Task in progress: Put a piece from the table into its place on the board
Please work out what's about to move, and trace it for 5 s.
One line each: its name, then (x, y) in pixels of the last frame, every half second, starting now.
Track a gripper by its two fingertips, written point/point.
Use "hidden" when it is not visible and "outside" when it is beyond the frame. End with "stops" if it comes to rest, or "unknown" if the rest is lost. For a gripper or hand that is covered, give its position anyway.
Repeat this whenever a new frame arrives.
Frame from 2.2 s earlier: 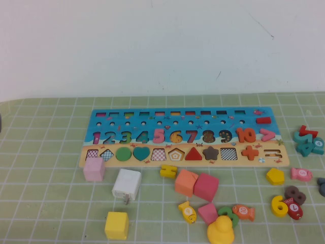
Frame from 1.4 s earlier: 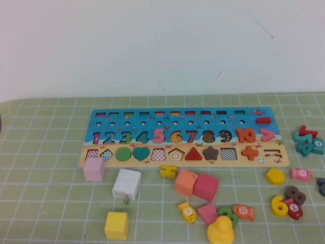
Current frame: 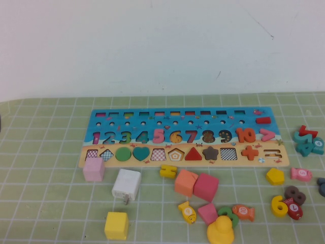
yellow number 6 piece: (279, 206) (279, 206) (279, 206) (279, 206) (279, 206) (280, 206) (280, 205) (276, 189) (258, 159) (228, 147) (199, 135)
red fish piece: (293, 209) (293, 209) (293, 209) (293, 209) (293, 209) hidden hidden (299, 205) stops
robot's right gripper: outside outside outside (281, 211)/(281, 211) (264, 217)/(286, 213) (265, 220)/(287, 218) (272, 215)/(294, 213) (269, 204)/(284, 202) (252, 142)/(267, 140) (204, 124)/(217, 122) (181, 132)/(193, 130)

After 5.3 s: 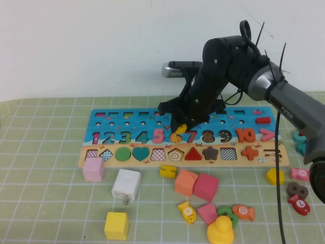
yellow number 6 piece: (181, 128) (180, 132) (179, 136) (177, 139) (176, 138) (175, 138) (176, 138) (176, 138) (179, 137) stops
robot's right gripper: (174, 128)/(185, 126) (172, 129)/(183, 128) (168, 138)/(179, 137) (169, 140)/(183, 138) (171, 126)/(183, 125) (163, 135)/(163, 135) (171, 140)/(171, 140) (165, 141)/(166, 141) (170, 144)/(170, 144) (161, 136)/(161, 136) (193, 121)/(193, 121)

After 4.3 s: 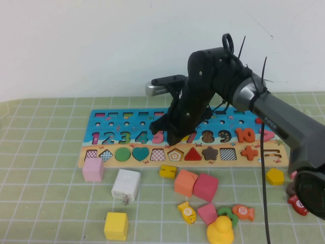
yellow number 6 piece: (181, 136) (180, 136) (178, 136) (176, 138) (174, 141) (174, 141) hidden hidden hidden hidden (172, 135)
robot's right gripper: (171, 142)/(171, 142) (186, 114)/(186, 114) (198, 128)/(198, 128) (182, 137)/(182, 137) (187, 123)/(187, 123) (166, 156)/(167, 156) (181, 151)/(181, 151) (175, 154)/(176, 154) (176, 152)/(176, 152) (173, 147)/(173, 147) (171, 140)/(171, 140)

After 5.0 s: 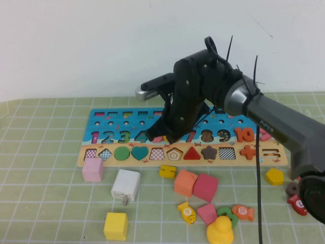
robot's right gripper: (171, 140)/(171, 140) (172, 136)/(172, 136) (166, 133)/(180, 129) (162, 133)/(177, 130) (163, 136)/(178, 132) (166, 136)/(181, 132) (170, 137)/(185, 132) (160, 116)/(175, 112) (162, 120)/(162, 120) (164, 127)/(164, 127) (173, 65)/(173, 65)

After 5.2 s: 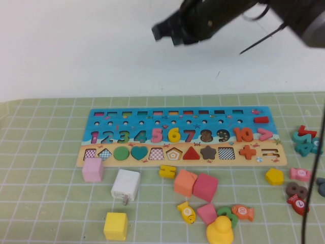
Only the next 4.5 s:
robot's right gripper: (176, 39)/(176, 39) outside outside outside outside outside outside outside outside outside

